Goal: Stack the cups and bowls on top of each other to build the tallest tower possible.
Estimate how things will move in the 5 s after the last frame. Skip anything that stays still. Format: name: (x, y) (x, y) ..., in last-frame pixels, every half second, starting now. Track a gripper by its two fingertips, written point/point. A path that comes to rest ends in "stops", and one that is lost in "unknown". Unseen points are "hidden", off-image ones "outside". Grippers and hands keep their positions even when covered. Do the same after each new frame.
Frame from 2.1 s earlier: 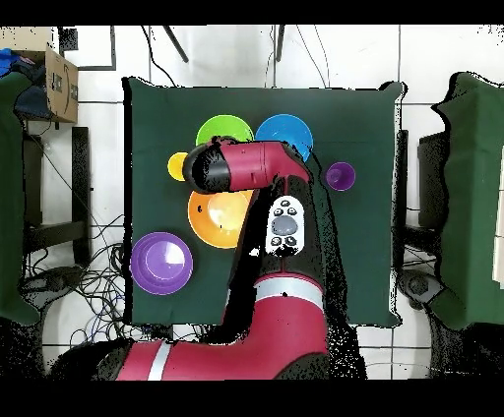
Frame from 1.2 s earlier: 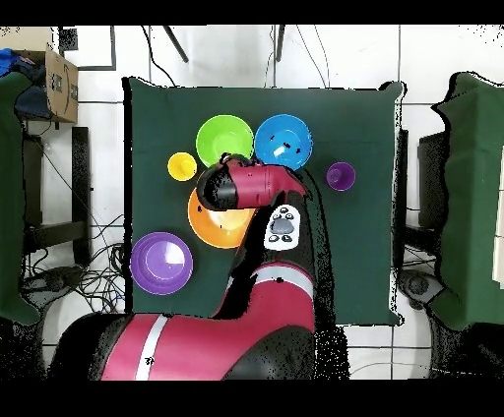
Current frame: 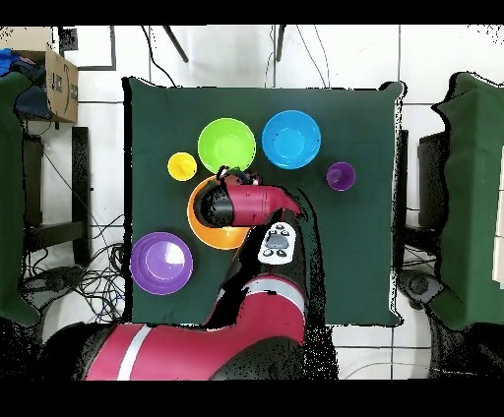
green bowl: (227, 146) (227, 146) (227, 146) (227, 146) (227, 148) (226, 150) (225, 149) (224, 148) (218, 150) (210, 151) (202, 149)
yellow cup: (182, 167) (182, 167) (182, 167) (182, 167) (182, 167) (182, 167) (182, 167) (182, 167) (180, 169) (176, 176) (179, 175)
gripper: (240, 168)/(253, 172) (231, 165)/(245, 170) (231, 169)/(245, 174) (232, 168)/(246, 173) (234, 168)/(247, 172) (237, 169)/(251, 173) (244, 164)/(244, 165) (244, 163)/(245, 164) (242, 158)/(242, 158) (235, 154)/(235, 154) (230, 152)/(230, 152)

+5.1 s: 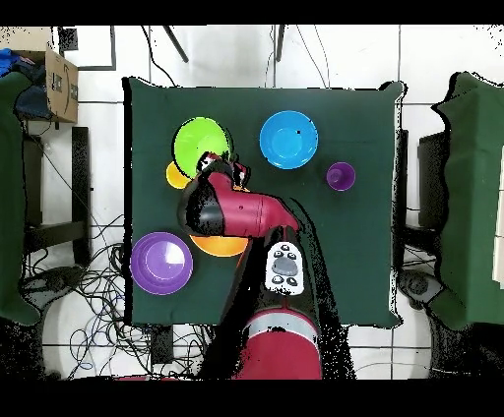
green bowl: (201, 148) (204, 156) (216, 164) (222, 178) (225, 198) (235, 227) (246, 239) (252, 245) (254, 249) (257, 254) (259, 258)
gripper: (229, 152)/(229, 152) (232, 160)/(232, 160) (246, 171)/(246, 171) (253, 185)/(253, 185) (255, 207)/(255, 207) (264, 236)/(264, 236) (275, 249)/(275, 249) (280, 254)/(280, 254) (281, 256)/(281, 256) (285, 261)/(285, 261) (286, 265)/(286, 265)

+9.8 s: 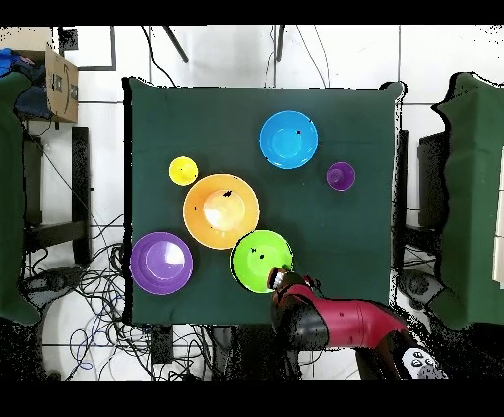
gripper: (286, 266)/(286, 266) (287, 265)/(287, 265) (287, 265)/(287, 265) (277, 265)/(291, 269) (280, 267)/(281, 267) (280, 266)/(281, 266) (280, 265)/(281, 265) (279, 263)/(281, 264) (279, 263)/(280, 264) (280, 261)/(281, 262) (286, 254)/(288, 254)

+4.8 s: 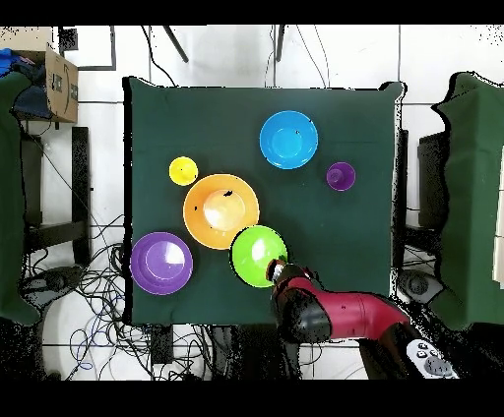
green bowl: (260, 256) (260, 253) (257, 252) (247, 258) (256, 256) (258, 255) (257, 254) (256, 251) (263, 248) (267, 249) (269, 248)
gripper: (283, 256)/(285, 257) (287, 251)/(288, 251) (281, 253)/(282, 253) (270, 259)/(272, 259) (274, 258)/(275, 259) (276, 257)/(277, 258) (275, 256)/(276, 256) (276, 253)/(277, 253) (283, 250)/(285, 250) (290, 249)/(291, 249) (289, 249)/(291, 249)

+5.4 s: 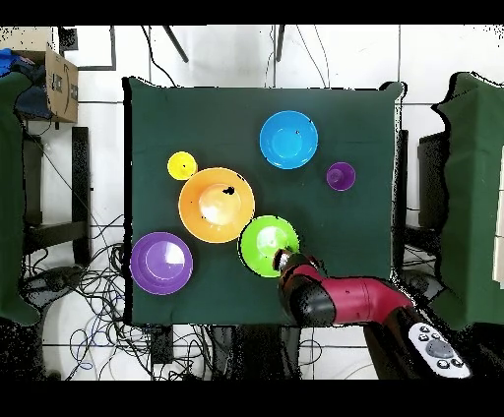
gripper: (290, 247)/(291, 248) (287, 246)/(288, 247) (284, 245)/(285, 245) (283, 245)/(285, 245) (283, 246)/(285, 246) (283, 246)/(284, 246) (283, 249)/(284, 249) (283, 251)/(284, 252) stops

